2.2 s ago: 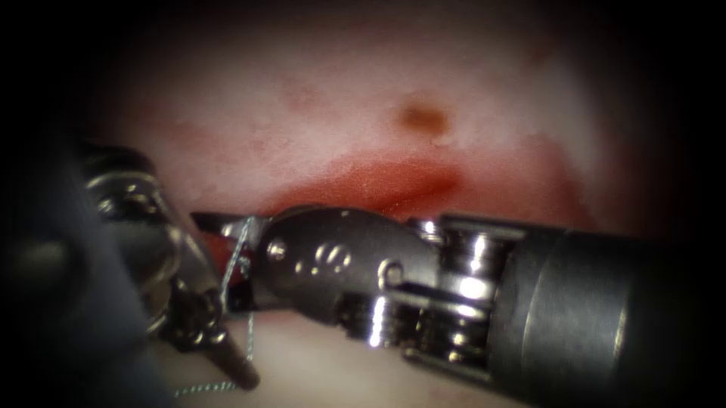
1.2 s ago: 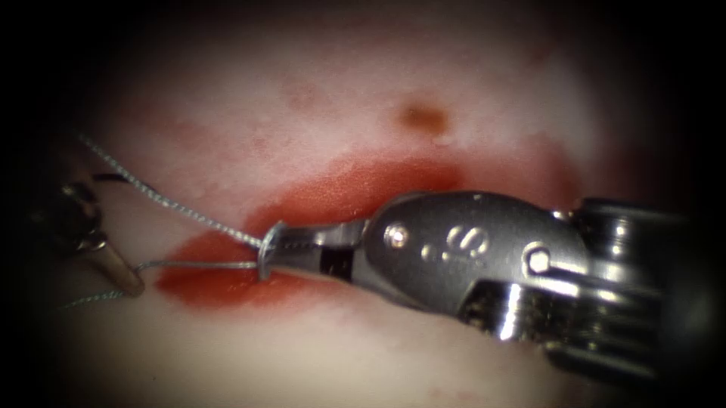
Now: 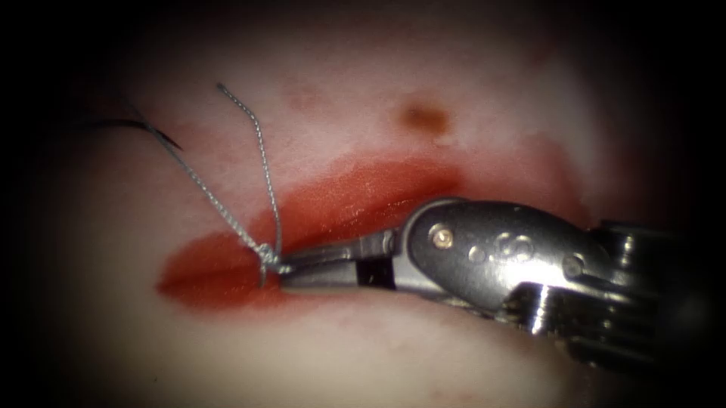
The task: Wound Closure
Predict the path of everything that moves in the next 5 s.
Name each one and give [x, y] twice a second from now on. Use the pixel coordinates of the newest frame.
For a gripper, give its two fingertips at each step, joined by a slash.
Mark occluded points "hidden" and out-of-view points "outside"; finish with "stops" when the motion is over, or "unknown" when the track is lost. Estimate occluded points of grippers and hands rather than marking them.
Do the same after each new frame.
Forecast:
blue-green suture thread: [230, 195] [226, 210] [220, 217] [222, 230] [223, 237] [224, 239] [226, 241] [221, 225] [217, 208] [213, 198] [209, 192]
left gripper: [95, 70]/[88, 79] [133, 59]/[125, 68] [135, 63]/[128, 72] [151, 78]/[143, 87] [153, 81]/[145, 91] [151, 82]/[143, 92] [150, 83]/[142, 93] [144, 79]/[136, 89] [138, 75]/[130, 85] [126, 77]/[118, 87] [109, 83]/[101, 93]
right gripper: [279, 262]/[280, 280] [259, 305]/[267, 321] [244, 314]/[252, 329] [244, 338]/[253, 353] [244, 347]/[253, 363] [250, 351]/[259, 366] [255, 355]/[265, 369] [269, 346]/[278, 382] [283, 337]/[291, 395] [264, 286]/[256, 355] [225, 207]/[188, 280]

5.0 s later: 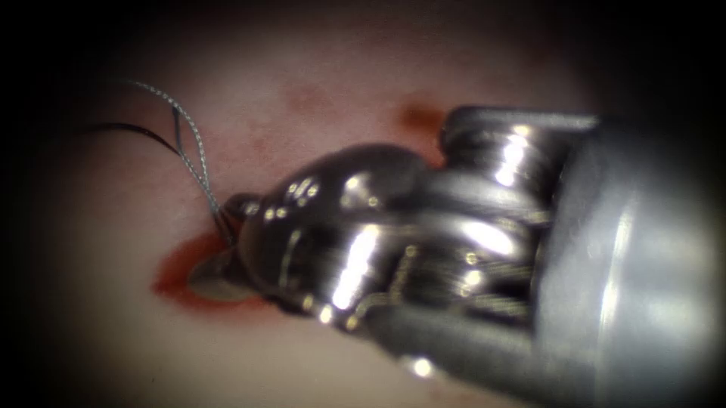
left gripper: [109, 83]/[101, 93] [105, 85]/[97, 95] [104, 86]/[96, 96] [104, 86]/[96, 97] [103, 87]/[95, 97] [102, 91]/[94, 101] [101, 95]/[93, 105] [100, 99]/[93, 110] [100, 103]/[92, 114] [101, 107]/[93, 118] [102, 111]/[94, 122]
right gripper: [225, 207]/[188, 280] [240, 280]/[212, 340] [291, 301]/[255, 395] [241, 295]/[205, 384] [210, 298]/[192, 342] [231, 252]/[210, 298] [256, 233]/[229, 292] [252, 234]/[219, 300] [247, 234]/[209, 308] [248, 241]/[212, 308] [249, 250]/[219, 307]

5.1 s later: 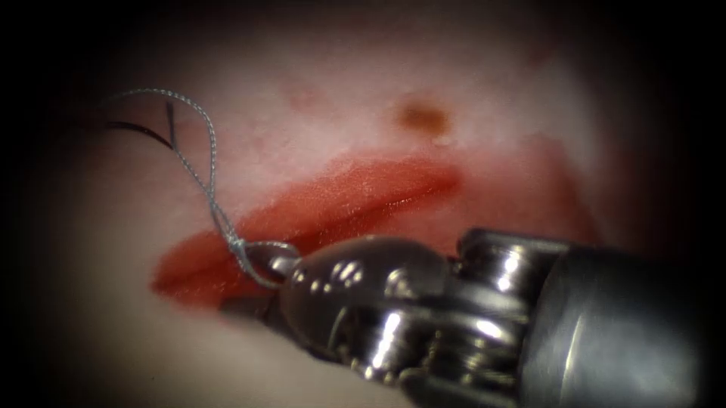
blue-green suture thread: [212, 195] [213, 196] [216, 198] [242, 244] [234, 227] [222, 207] [224, 211] [226, 213] stops
right gripper: [250, 252]/[220, 307] [252, 241]/[212, 322] [251, 272]/[248, 282] [273, 356]/[281, 374] [285, 296]/[278, 310] [271, 241]/[267, 275] [277, 281]/[294, 329] [272, 304]/[276, 359] [240, 280]/[247, 379] [235, 260]/[247, 350] [253, 261]/[264, 312]

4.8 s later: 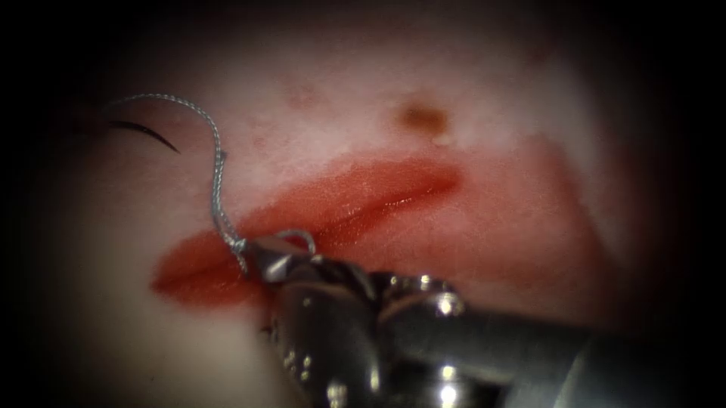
blue-green suture thread: [226, 212] [233, 219] [242, 228] [246, 230] [247, 230] [250, 232] [250, 232] [250, 232] [250, 232] [260, 234] [263, 242]
right gripper: [245, 245]/[261, 330] [275, 284]/[281, 299] [335, 305]/[340, 320] [347, 288]/[350, 307] [346, 283]/[348, 304] [327, 359]/[332, 376] [303, 309]/[294, 322] [275, 229]/[276, 284] [289, 265]/[284, 284] [335, 283]/[328, 294] [344, 313]/[334, 326]

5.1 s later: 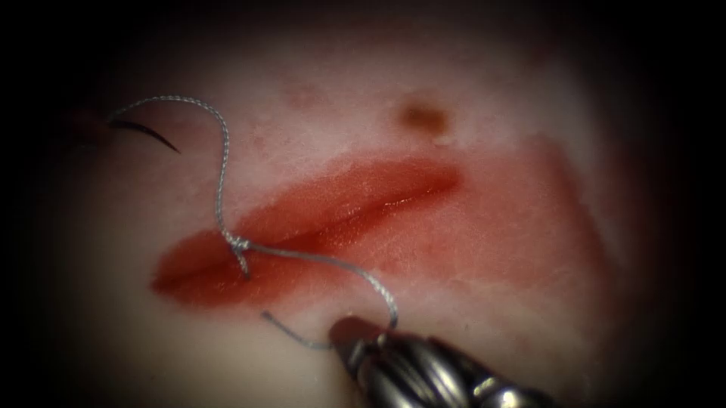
blue-green suture thread: [263, 244] [254, 243] [250, 241] [250, 238] [242, 223] [234, 201] [232, 195] [240, 209] [251, 226] [255, 232] [279, 262]
left gripper: [112, 133]/[104, 142] [138, 175]/[130, 185] [106, 135]/[98, 145] [121, 72]/[113, 81] [156, 66]/[149, 75] [198, 34]/[190, 44] [211, 16]/[203, 26] [211, 11]/[203, 21] [209, 8]/[201, 18] [204, 13]/[197, 23] [123, 88]/[115, 98]
right gripper: [344, 320]/[334, 333] outside [318, 114]/[272, 283] [286, 146]/[260, 282] [249, 123]/[226, 231] [204, 126]/[175, 228] [171, 110]/[136, 209] [160, 123]/[135, 192] [153, 145]/[141, 176] [163, 124]/[137, 200] [262, 107]/[225, 207]

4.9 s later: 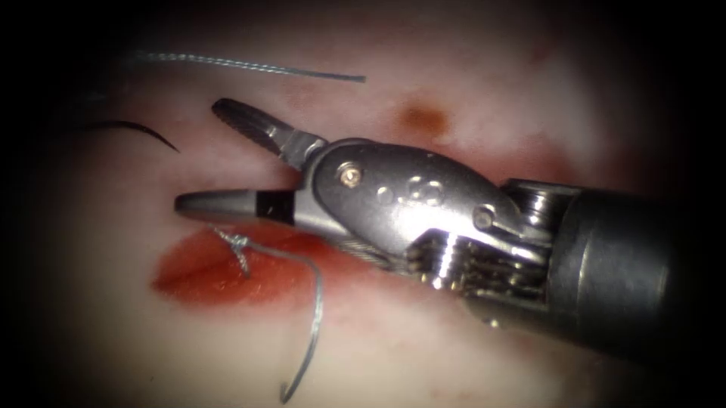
blue-green suture thread: [278, 258] [282, 278] [282, 278] [282, 278] [282, 278] [282, 278] [288, 240] [295, 206] [306, 187] [312, 176] [312, 176]
left gripper: [123, 61]/[115, 71] [123, 197]/[115, 205] [129, 267]/[119, 278] [313, 119]/[228, 324] [370, 181]/[280, 356] [355, 250]/[323, 306] [326, 205]/[309, 235] [305, 166]/[300, 177] [313, 153]/[309, 166] [316, 146]/[313, 161] [314, 147]/[310, 162]
right gripper: [214, 105]/[176, 204] [455, 116]/[420, 218] [408, 124]/[371, 228] [391, 135]/[352, 236] [425, 130]/[389, 231] [442, 111]/[406, 215] [410, 132]/[373, 234] [360, 150]/[322, 247] [245, 152]/[204, 243] [180, 151]/[134, 236] [190, 148]/[137, 227]

